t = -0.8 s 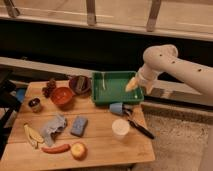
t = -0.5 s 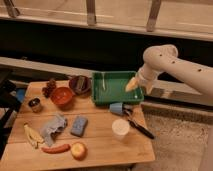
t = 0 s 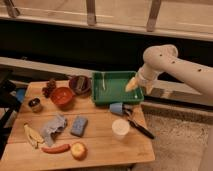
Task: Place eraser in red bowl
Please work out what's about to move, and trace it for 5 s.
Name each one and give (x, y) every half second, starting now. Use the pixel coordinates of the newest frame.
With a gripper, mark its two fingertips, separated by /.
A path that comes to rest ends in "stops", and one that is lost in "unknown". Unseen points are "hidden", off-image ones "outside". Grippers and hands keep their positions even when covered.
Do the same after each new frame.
robot's right gripper: (129, 90)/(149, 92) (129, 90)/(149, 92) (129, 90)/(149, 92) (127, 89)/(146, 91) (116, 85)/(135, 86) (95, 78)/(114, 79) (91, 77)/(110, 78) (88, 74)/(106, 75) (73, 69)/(91, 70) (70, 70)/(88, 71) (75, 75)/(93, 77)

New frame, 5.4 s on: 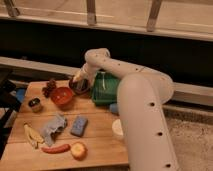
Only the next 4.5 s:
dark rectangular eraser: (81, 84) (81, 84) (81, 84) (80, 84) (80, 84) (80, 84) (80, 81) (76, 76) (68, 82) (62, 89)
robot's right gripper: (77, 80)/(94, 84) (74, 76)/(91, 80) (74, 79)/(90, 83) (74, 79)/(90, 83) (74, 82)/(89, 86) (78, 85)/(84, 86) (81, 82)/(82, 82) (78, 75)/(79, 76) (63, 83)/(70, 83) (54, 91)/(70, 90)

